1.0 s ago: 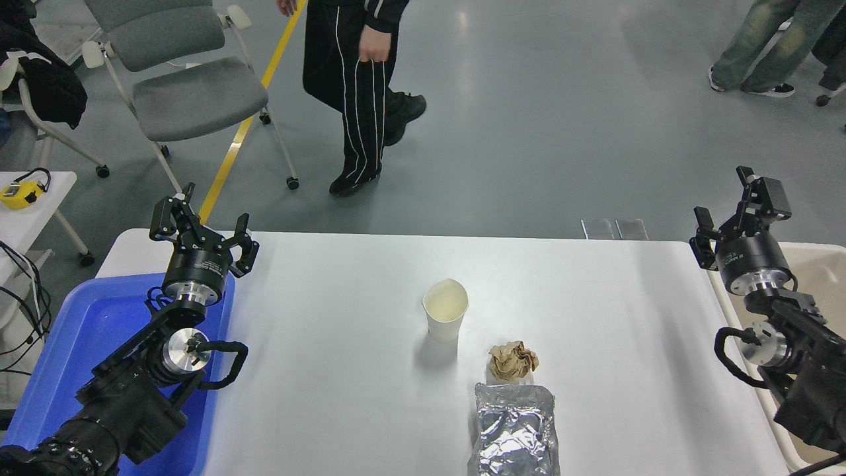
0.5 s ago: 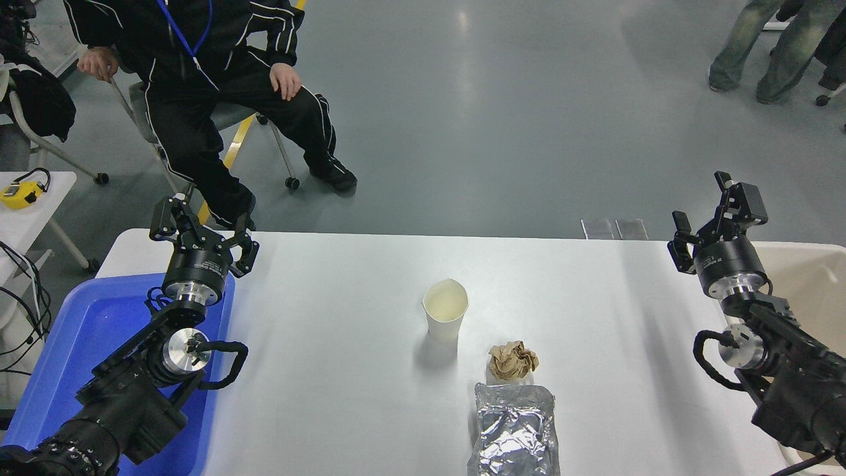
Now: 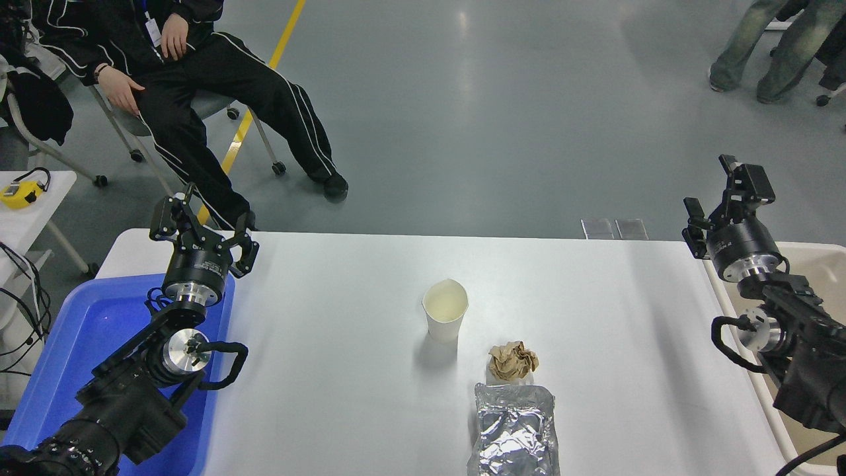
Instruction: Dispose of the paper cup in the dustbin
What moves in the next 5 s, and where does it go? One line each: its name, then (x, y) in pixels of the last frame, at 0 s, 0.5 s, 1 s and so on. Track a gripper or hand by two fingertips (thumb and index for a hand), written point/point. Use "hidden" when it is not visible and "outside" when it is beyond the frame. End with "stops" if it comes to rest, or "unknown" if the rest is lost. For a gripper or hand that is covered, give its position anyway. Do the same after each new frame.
white paper cup: (446, 309) (446, 309) (446, 309) (446, 309) (446, 309) (446, 309) (446, 309) (451, 315) (466, 322) (474, 241) (632, 180)
right gripper: (726, 156)/(690, 200) (588, 134)/(595, 133) (485, 198)/(486, 194) (452, 275)/(453, 271) (443, 298)/(445, 295) (453, 303)/(455, 301) (457, 301)/(460, 299) (457, 318)/(463, 321) (476, 316)/(485, 329) (485, 239)/(493, 250) (642, 183)/(643, 193)
human hand on the left: (143, 89)/(136, 112) (151, 90)/(145, 114) (171, 100)/(161, 123) outside outside outside outside outside outside outside (9, 99)/(11, 108)
human hand on the right: (164, 53)/(173, 58) (180, 74)/(186, 82) (207, 84)/(212, 92) (211, 90)/(217, 98) stops

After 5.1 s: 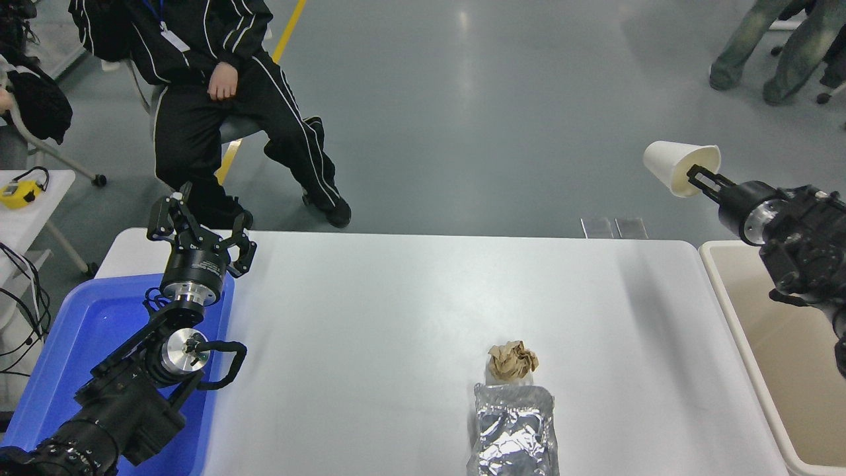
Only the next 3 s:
white paper cup: (681, 167) (785, 197) hidden (835, 373) hidden hidden hidden
right gripper: (691, 171)/(690, 181) (794, 197)/(785, 206) outside (835, 352)/(826, 360) (830, 344)/(820, 350) outside (714, 95)/(677, 153)
human hand on the left: (9, 99)/(11, 108) (17, 137)/(22, 148) (13, 157)/(22, 174) (11, 157)/(21, 172) (15, 161)/(20, 165) outside outside

